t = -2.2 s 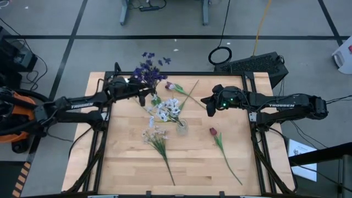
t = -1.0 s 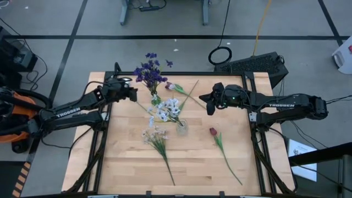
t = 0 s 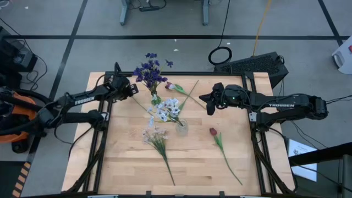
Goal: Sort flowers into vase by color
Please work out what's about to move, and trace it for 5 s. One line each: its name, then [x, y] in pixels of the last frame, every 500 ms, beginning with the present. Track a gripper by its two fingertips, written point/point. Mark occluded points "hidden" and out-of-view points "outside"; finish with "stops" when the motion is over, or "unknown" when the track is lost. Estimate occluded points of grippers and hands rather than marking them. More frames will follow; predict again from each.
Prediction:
white tulip: [135, 97] [136, 97] [135, 98] [131, 91] [124, 84] [118, 78] [128, 89] [146, 93] [167, 92] [195, 100] [199, 102]
robot's left gripper: [130, 94]/[133, 93] [131, 95]/[134, 94] [133, 96]/[134, 96] [132, 90]/[132, 90] [117, 76]/[117, 76] [118, 76]/[118, 76] [125, 85]/[125, 85] [145, 87]/[145, 87] [170, 94]/[170, 94] [195, 99]/[195, 99] [196, 100]/[196, 100]
robot's right gripper: [199, 97]/[199, 97] [199, 97]/[199, 97] [199, 97]/[199, 97] [199, 99]/[199, 99] [200, 96]/[200, 96] [204, 95]/[204, 95] [205, 103]/[205, 103] [204, 111]/[204, 111] [208, 103]/[208, 103] [201, 104]/[201, 104] [200, 104]/[199, 101]

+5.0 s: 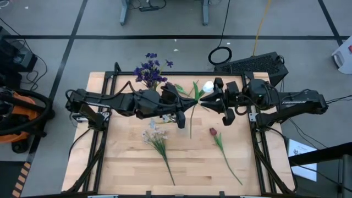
white tulip: [199, 102] [202, 104] [202, 104] [202, 105] [202, 106] [199, 108] [193, 110] [187, 113] [184, 112] [184, 107] [184, 103]
robot's left gripper: [196, 100]/[196, 100] [199, 104]/[199, 104] [199, 104]/[199, 104] [199, 104]/[200, 106] [187, 100]/[188, 104] [153, 95]/[154, 98] [138, 102]/[139, 105] [135, 104]/[136, 107] [134, 103]/[135, 106] [138, 106]/[139, 109] [137, 106]/[138, 109]
robot's right gripper: [200, 104]/[199, 101] [195, 106]/[194, 101] [195, 105]/[195, 102] [195, 104]/[195, 104] [197, 104]/[197, 104] [192, 100]/[192, 100] [181, 100]/[181, 100] [175, 107]/[176, 105] [191, 111]/[194, 105] [208, 115]/[211, 112] [221, 122]/[224, 120]

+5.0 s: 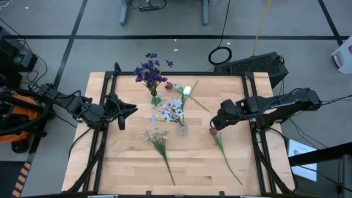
dark red tulip: [223, 151] [223, 151] [223, 152] [220, 146] [204, 114] [172, 109] [146, 109] [146, 107] [146, 107] [141, 104] [128, 95]
robot's left gripper: [137, 106]/[138, 109] [137, 106]/[138, 109] [137, 106]/[138, 109] [137, 107]/[138, 109] [140, 111]/[139, 114] [147, 115]/[146, 119] [148, 115]/[147, 120] [148, 117]/[147, 121] [152, 116]/[152, 121] [153, 117]/[153, 118] [142, 106]/[142, 106]
robot's right gripper: [221, 123]/[225, 121] [220, 141]/[226, 137] [222, 151]/[225, 148] [216, 148]/[216, 148] [205, 117]/[205, 117] [169, 117]/[169, 117] [145, 116]/[145, 116] [145, 113]/[145, 113] [145, 113]/[145, 113] [146, 113]/[146, 113] [156, 109]/[157, 104]

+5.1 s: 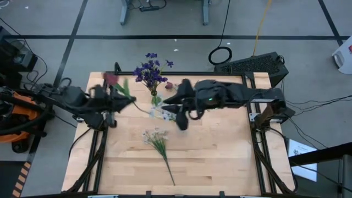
dark red tulip: [126, 93] [116, 79] [124, 79] [136, 82] [145, 81] [151, 82] [153, 83] stops
robot's left gripper: [137, 100]/[137, 100] [124, 83]/[124, 83] [137, 91]/[137, 91] [144, 86]/[144, 87] [150, 83]/[150, 83] [157, 86]/[157, 86] [158, 85]/[158, 86] [157, 90]/[158, 91] [153, 91]/[155, 95] [142, 91]/[144, 95] [139, 100]/[141, 102]
robot's right gripper: [163, 108]/[164, 103] [199, 102]/[199, 101] [208, 120]/[208, 120] [196, 134]/[196, 134] [195, 136]/[195, 136] [195, 136]/[195, 136] [195, 136]/[195, 136] [194, 134]/[194, 134] [194, 133]/[194, 133] [197, 130]/[197, 130] [209, 120]/[209, 120]

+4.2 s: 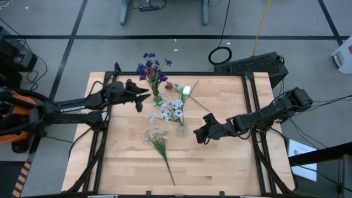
white tulip: [184, 103] [184, 103] [184, 103] [184, 103] [183, 103] [182, 103] [184, 103] [184, 103] [184, 103] [194, 111] [193, 109]
white tulip: [184, 102] [184, 102] [184, 102] [184, 102] [184, 102] [184, 102] [184, 102] [183, 102] [183, 102] [201, 92] [214, 103]
robot's left gripper: [149, 91]/[151, 95] [140, 95]/[142, 99] [138, 99]/[140, 101] [138, 99]/[140, 100] [137, 98]/[140, 99] [137, 98]/[140, 99] [137, 98]/[140, 99] [137, 99]/[139, 100] [137, 99]/[139, 100] [137, 101]/[140, 102] [136, 104]/[139, 105]
robot's right gripper: [194, 132]/[194, 132] [205, 127]/[205, 127] [210, 114]/[210, 114] [206, 103]/[207, 102] [199, 104]/[201, 101] [190, 102]/[190, 99] [187, 102]/[186, 100] [184, 104]/[183, 102] [187, 102]/[187, 102] [202, 93]/[202, 93] [225, 105]/[225, 105]

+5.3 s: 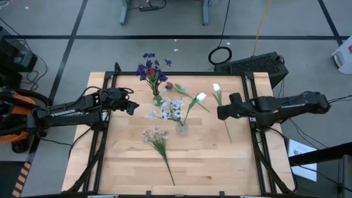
white tulip: [221, 108] [205, 102] [192, 103] [185, 107] [181, 113] [183, 116] stops
robot's left gripper: [136, 104]/[139, 105] [137, 104]/[139, 105] [137, 104]/[139, 105] [137, 104]/[139, 106] [137, 104]/[139, 106] [137, 105]/[139, 107] [137, 111]/[140, 112] [141, 124]/[144, 124] [150, 143]/[154, 142] [161, 153]/[165, 153] [161, 154]/[165, 154]
robot's right gripper: [221, 110]/[221, 110] [204, 108]/[204, 108] [189, 106]/[189, 106] [183, 108]/[183, 108] [182, 115]/[182, 115] [184, 121]/[186, 117] [210, 123]/[211, 123] [224, 121]/[224, 121] [227, 119]/[227, 119] stops

